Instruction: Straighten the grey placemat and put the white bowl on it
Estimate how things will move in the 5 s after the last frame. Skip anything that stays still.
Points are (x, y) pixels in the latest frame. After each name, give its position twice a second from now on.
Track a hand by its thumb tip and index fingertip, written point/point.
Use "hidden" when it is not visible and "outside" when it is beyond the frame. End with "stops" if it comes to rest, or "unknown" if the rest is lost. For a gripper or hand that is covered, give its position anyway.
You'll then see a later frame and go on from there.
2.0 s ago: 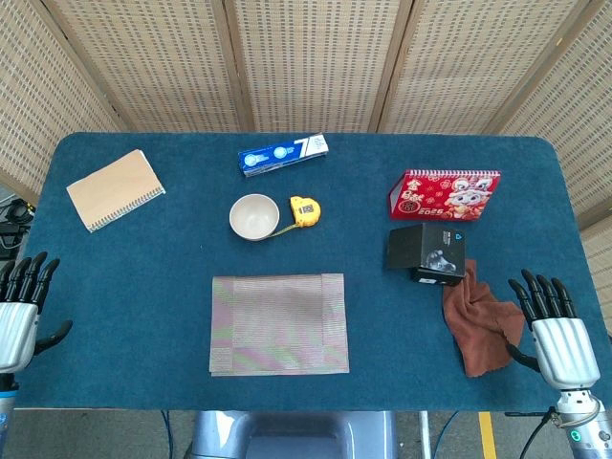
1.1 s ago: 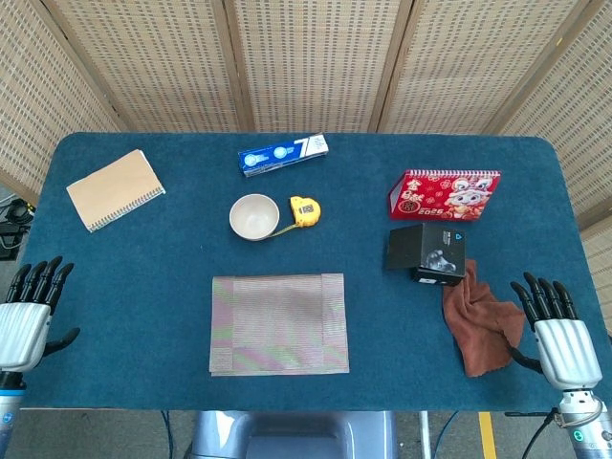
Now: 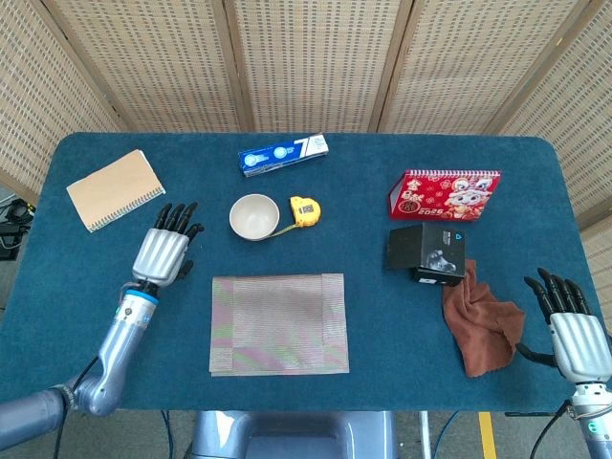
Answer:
white bowl: (254, 217) (254, 217) (254, 217) (243, 219) (188, 210) (137, 215) (129, 231) (124, 238) stops
left robot hand: (191, 262)/(203, 228) (232, 236)/(239, 223) (248, 240)/(256, 226) (226, 234)/(234, 221) (171, 225)/(177, 212) (121, 232)/(126, 217) (116, 244)/(119, 229) (120, 259)/(122, 210) (135, 287)/(144, 251) (169, 336)/(181, 302) (194, 365)/(213, 328)
right robot hand: (517, 345)/(525, 278) (521, 340)/(531, 274) (525, 338)/(537, 272) (521, 340)/(531, 274) (516, 344)/(525, 278) (513, 348)/(520, 282) stops

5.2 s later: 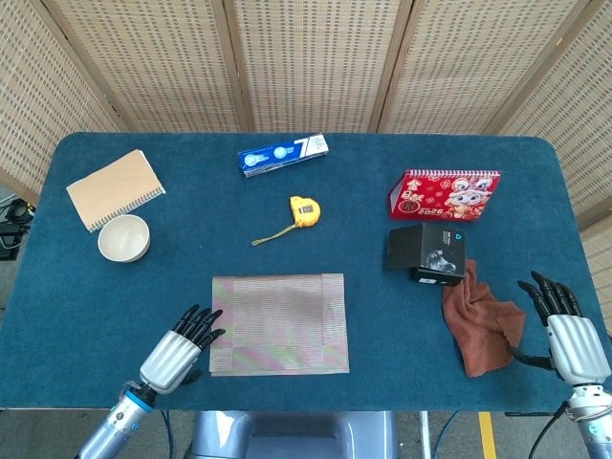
grey woven placemat: (279, 325) (279, 325) (281, 324) (282, 322) (282, 323) (279, 326) (279, 325) (276, 320) (267, 300) (259, 281) (257, 272)
left robot hand: (201, 372)/(225, 331) (208, 369)/(228, 331) (214, 365)/(232, 332) (219, 359)/(235, 330) (223, 353)/(235, 331) (222, 351)/(230, 335) (215, 339)/(223, 323) (207, 286)/(211, 271) (200, 242)/(202, 228) (194, 232)/(198, 198) (186, 241)/(193, 181)
right robot hand: (511, 348)/(518, 282) (511, 348)/(519, 281) (509, 348)/(519, 282) (509, 348)/(519, 282) (509, 348)/(519, 282) (509, 349)/(518, 282) (509, 350)/(517, 283) (512, 348)/(522, 281) (517, 343)/(530, 278) stops

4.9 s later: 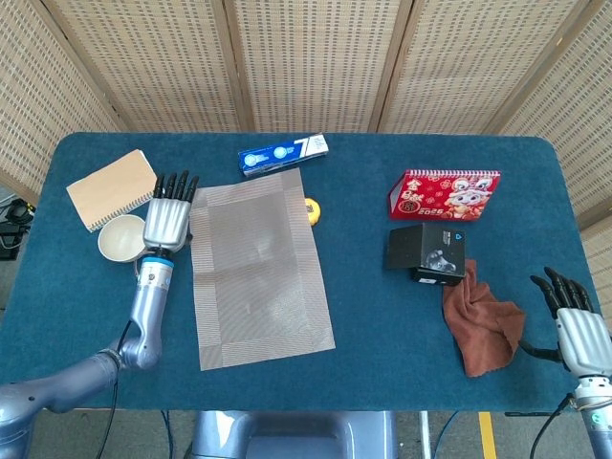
left robot hand: (191, 236)/(197, 177) (149, 275)/(150, 213) (94, 324)/(87, 260) (82, 336)/(74, 272) (78, 335)/(68, 272) (78, 333)/(67, 271) (76, 332)/(65, 269) (77, 332)/(66, 269) (78, 331)/(69, 271) stops
right robot hand: (519, 341)/(531, 277) (509, 350)/(515, 285) (495, 359)/(496, 295) (435, 367)/(421, 310) (373, 370)/(353, 319) (352, 362)/(334, 314) (337, 356)/(320, 310) (330, 352)/(313, 312) (321, 353)/(303, 316) (315, 350)/(302, 321) (315, 346)/(310, 333)

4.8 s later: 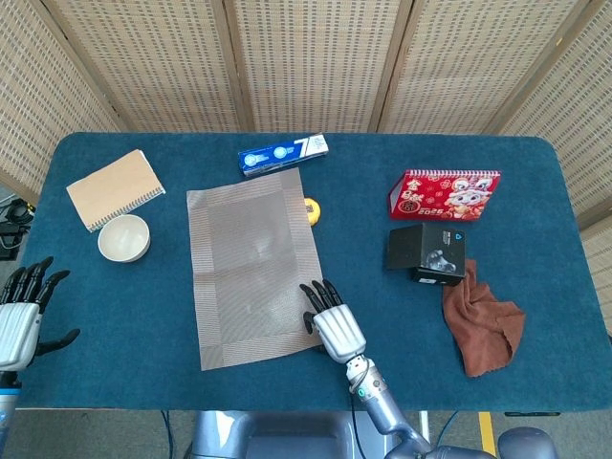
grey woven placemat: (256, 272) (256, 271) (257, 272) (279, 279) (319, 276) (335, 268) stops
left robot hand: (78, 330)/(69, 272) (79, 330)/(71, 273) (80, 331)/(73, 274) (85, 333)/(78, 276) (87, 334)/(81, 278) (88, 333)/(82, 278) (89, 332)/(83, 278) (98, 329)/(94, 273) (144, 308)/(153, 252) (199, 294)/(211, 259) (223, 291)/(238, 255)
right robot hand: (317, 346)/(310, 332) (314, 345)/(310, 334) (318, 344)/(312, 334) (358, 329)/(355, 316) (408, 290)/(407, 277) (428, 263)/(426, 248) (449, 266)/(450, 206) (480, 297)/(495, 232) (513, 322)/(536, 256) (512, 322)/(538, 255) (512, 320)/(542, 253)

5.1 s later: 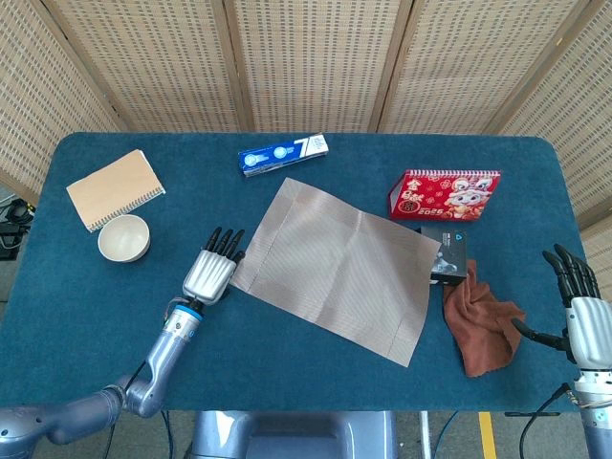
grey woven placemat: (338, 270) (339, 270) (339, 271) (336, 273) (321, 287) (302, 302) (295, 307) (289, 313) stops
left robot hand: (228, 291)/(244, 254) (235, 284)/(250, 255) (241, 278)/(251, 258) (239, 278)/(244, 264) (224, 310)/(229, 299) (205, 338)/(211, 328) (200, 352)/(205, 343) (185, 366)/(208, 324) (154, 337)/(166, 293) (93, 288)/(94, 251) (108, 272)/(110, 246)
right robot hand: (513, 319)/(543, 252) (512, 320)/(543, 253) (508, 322)/(538, 254) (505, 324)/(533, 255) (502, 326)/(530, 258) (497, 329)/(523, 261) (495, 332)/(518, 264) (492, 334)/(514, 266) (489, 338)/(508, 270) stops

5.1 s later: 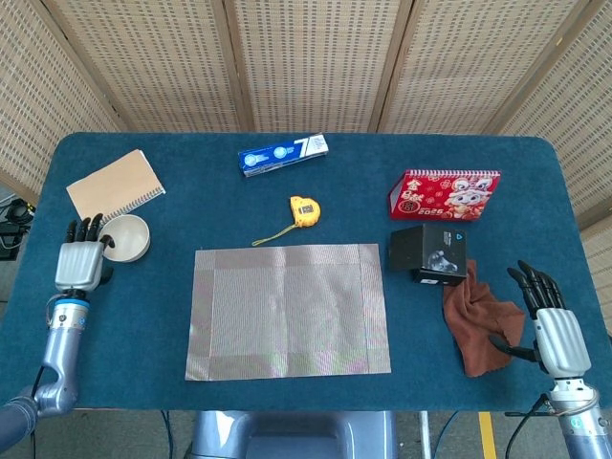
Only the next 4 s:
white bowl: (124, 238) (124, 238) (134, 238) (156, 244) (197, 262) (260, 290) (289, 287) (296, 284) (285, 295)
left robot hand: (111, 269)/(113, 245) (120, 263)/(121, 254) (124, 261)/(126, 252) (141, 259)/(145, 248) (183, 268)/(190, 258) (248, 292)/(255, 282) (276, 290)/(285, 279) (276, 308)/(292, 284) (244, 315)/(261, 283)
right robot hand: (490, 336)/(508, 269) (488, 338)/(507, 270) (487, 338)/(506, 270) (486, 339)/(506, 271) (488, 337)/(511, 269) (492, 335)/(517, 267) (494, 334)/(518, 265) (494, 333)/(520, 264) (490, 337)/(513, 268)

